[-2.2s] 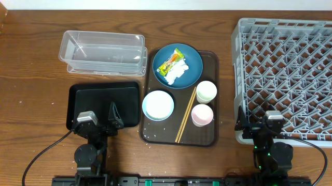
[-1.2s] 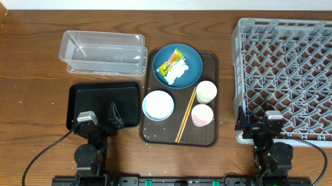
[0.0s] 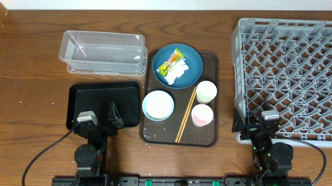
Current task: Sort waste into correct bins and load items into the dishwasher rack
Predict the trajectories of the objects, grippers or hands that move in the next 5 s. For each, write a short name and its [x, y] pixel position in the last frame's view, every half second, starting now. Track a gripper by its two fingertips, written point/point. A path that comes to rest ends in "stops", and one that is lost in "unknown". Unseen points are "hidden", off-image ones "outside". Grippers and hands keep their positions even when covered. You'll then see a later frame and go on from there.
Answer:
robot's left gripper: [88, 107]/[114, 103] [88, 107]/[114, 103] [88, 107]/[114, 103] [88, 107]/[114, 103] [87, 101]/[113, 96] [97, 86]/[123, 81] [105, 77]/[129, 73] [118, 50]/[143, 49] [158, 57]/[179, 65] [170, 72]/[183, 78] [178, 76]/[179, 76]
robot's right gripper: [235, 108]/[262, 105] [234, 109]/[260, 105] [234, 109]/[261, 105] [239, 106]/[266, 104] [255, 95]/[285, 99] [253, 73]/[284, 72] [247, 62]/[277, 61] [261, 61]/[290, 66] stops

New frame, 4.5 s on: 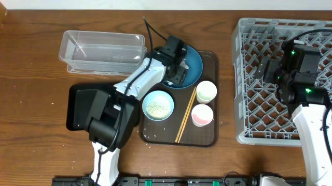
crumpled white napkin: [176, 71] [178, 72] [159, 42] [121, 33] [123, 54] [126, 54] stops
yellow snack wrapper: hidden hidden [172, 63] [172, 63] [172, 63] [172, 63] [172, 63] [173, 65] [173, 66] [150, 22] [114, 45]
robot's left gripper: [170, 72]/[183, 78] [178, 76]/[179, 76] [141, 27]/[141, 28] [118, 34]/[119, 34] [110, 42]/[130, 42] [144, 41]/[167, 47] [161, 59]/[180, 67] [169, 68]/[175, 71] [171, 70]/[172, 70] [138, 33]/[139, 33] [102, 45]/[114, 43]

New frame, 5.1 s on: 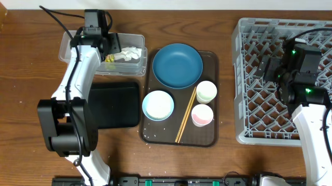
light blue bowl: [158, 105] [158, 105] [158, 105] [158, 105] [158, 105] [158, 105] [158, 105] [157, 105] [148, 102] [128, 95] [119, 96]
white rice: [158, 107] [158, 107] [158, 107] [158, 107] [158, 107] [158, 107] [158, 107] hidden hidden [123, 98] [115, 104]
robot's left gripper: [100, 45]/[117, 43] [111, 36]/[133, 34] [142, 72]/[163, 73] [158, 86]/[179, 91] [162, 98]/[180, 103] [163, 104]/[176, 108] [169, 109]/[180, 114] [171, 111]/[172, 111] [168, 109]/[168, 109] [143, 90]/[144, 90] [128, 90]/[128, 90]
robot's right gripper: [261, 60]/[290, 65] [262, 58]/[290, 64] [262, 58]/[290, 64] [262, 59]/[290, 65] [260, 69]/[286, 74] [260, 73]/[284, 79] [259, 75]/[283, 82] [259, 77]/[283, 83] [259, 77]/[283, 83] [259, 79]/[283, 85] [257, 81]/[281, 87]

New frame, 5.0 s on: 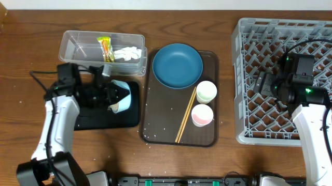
light blue bowl: [119, 96] [116, 93] [107, 95] [106, 91] [108, 88] [138, 97] [158, 105] [159, 107] hidden [160, 107] [160, 107]
white rice: [115, 103] [114, 110] [111, 112] stops
pink cup: [202, 115] [202, 115] [202, 115] [202, 115] [202, 115] [202, 115] [202, 115] [202, 115] [201, 120] [197, 94] [206, 73]
robot's left gripper: [128, 91]/[128, 91] [118, 86]/[118, 86] [103, 84]/[103, 84] [105, 84]/[105, 83] [108, 81]/[108, 81] [154, 93]/[154, 93] [174, 108]/[176, 109] [178, 95]/[187, 99] [193, 115]/[198, 118] [187, 93]/[187, 93] [201, 65]/[201, 65]
robot's right gripper: [257, 81]/[281, 87] [257, 82]/[281, 88] [256, 83]/[280, 89] [256, 84]/[280, 91] [256, 84]/[280, 91] [256, 84]/[280, 91] [256, 84]/[280, 91] [256, 84]/[280, 91] [255, 84]/[280, 91] [254, 83]/[278, 89] [214, 84]/[228, 70]

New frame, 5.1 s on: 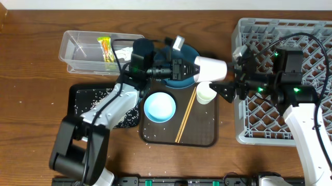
pink cup: [210, 69] [209, 71] [208, 72] [256, 72] [295, 71] hidden hidden hidden hidden hidden hidden
pale green cup: [206, 92] [206, 92] [206, 92] [206, 92] [206, 92] [206, 92] [206, 92] [206, 92] [206, 92] [201, 95] [185, 69]
robot's left gripper: [202, 70]/[202, 71] [203, 75]/[203, 75] [202, 76]/[204, 76] [180, 83]/[188, 82] [135, 80]/[148, 80] [126, 82]/[140, 81] [124, 83]/[141, 82] [135, 78]/[153, 79] [183, 81]/[199, 87] [195, 95]/[196, 96] [176, 64]/[177, 64]
robot's right gripper: [209, 85]/[221, 67] [205, 85]/[213, 68] [206, 83]/[212, 71] [240, 72]/[253, 71] [314, 75]/[329, 84] outside outside [314, 61]/[330, 74] [273, 56]/[292, 64] [272, 58]/[292, 65] [250, 59]/[267, 61]

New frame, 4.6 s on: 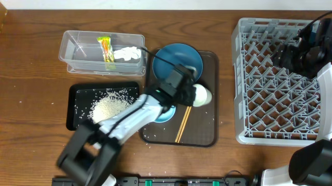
pale green cup: [200, 96] [181, 62] [186, 69] [185, 70] [209, 67] [248, 60] [291, 73] [318, 98] [313, 98] hidden [313, 98]
robot's left gripper: [193, 91]/[194, 91] [175, 62]/[175, 62] [181, 72]/[181, 71] [181, 73]/[181, 73] [181, 74]/[182, 72] [165, 83]/[174, 78] [133, 85]/[148, 81] [128, 86]/[145, 82] [128, 88]/[146, 84] [130, 97]/[149, 95] [106, 104]/[126, 96]
robot's right gripper: [273, 58]/[293, 66] [234, 64]/[248, 62] [194, 84]/[198, 69] [192, 82]/[194, 69] [191, 80]/[192, 69] [214, 71]/[223, 66] [300, 78]/[315, 85] [317, 93]/[331, 104] [308, 72]/[328, 89] [235, 63]/[256, 65] [181, 87]/[196, 82]

